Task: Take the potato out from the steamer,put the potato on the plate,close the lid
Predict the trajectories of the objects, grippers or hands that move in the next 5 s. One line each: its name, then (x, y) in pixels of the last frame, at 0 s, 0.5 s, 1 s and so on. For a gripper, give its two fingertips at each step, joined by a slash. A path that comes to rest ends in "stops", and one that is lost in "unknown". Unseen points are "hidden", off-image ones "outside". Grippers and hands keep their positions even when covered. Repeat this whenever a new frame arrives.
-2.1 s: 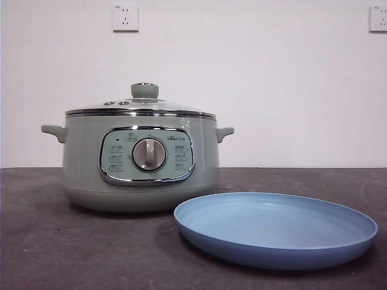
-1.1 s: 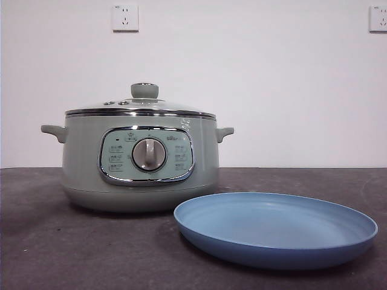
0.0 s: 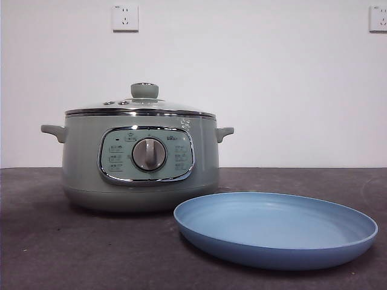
glass steamer lid: (141, 105) (141, 105) (141, 105) (141, 105) (141, 105) (141, 105) (141, 105) (141, 104) (133, 89) (76, 21) hidden
left gripper: outside outside outside (92, 37)/(121, 21) (127, 89)/(160, 76) (131, 98)/(166, 92) (133, 99)/(161, 95) (138, 97)/(161, 94) (133, 83)/(155, 80) outside outside
right gripper: outside outside (381, 5)/(383, 7) (381, 5)/(384, 7) (382, 5)/(384, 7) (382, 5)/(384, 7) outside outside (368, 11)/(372, 14) (297, 41)/(300, 44) (169, 43)/(212, 75)

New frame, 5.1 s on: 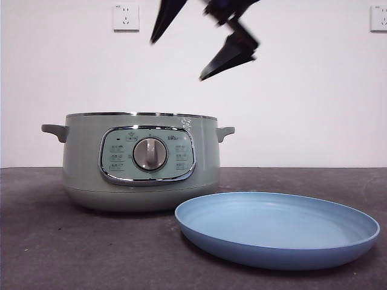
glass steamer lid: hidden hidden hidden hidden hidden hidden hidden (77, 19) (120, 68) (135, 94) (140, 104)
orange-brown potato: hidden hidden hidden hidden (227, 5) (272, 73) (273, 186) (272, 213) stops
left gripper: outside outside outside outside outside outside outside outside (117, 55)/(145, 53) (132, 83)/(156, 80) (138, 96)/(162, 93)
right gripper: (152, 42)/(201, 79) (126, 127)/(173, 136) (128, 142)/(168, 147) (149, 104)/(185, 107) (206, 4)/(248, 6) (239, 73)/(299, 70) (239, 187)/(300, 181) (233, 200)/(295, 198) (263, 93)/(329, 115) (301, 18)/(365, 54) (323, 1)/(384, 37)

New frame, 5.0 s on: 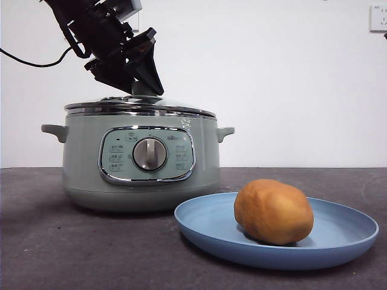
left gripper: (138, 96)/(162, 93) (137, 98)/(163, 95) (105, 48)/(131, 35) outside outside outside outside outside outside outside outside
right gripper: (324, 0)/(385, 36) (324, 0)/(385, 36) (326, 1)/(385, 40) (334, 6)/(380, 43) (348, 17)/(371, 38) (357, 25)/(365, 32) stops

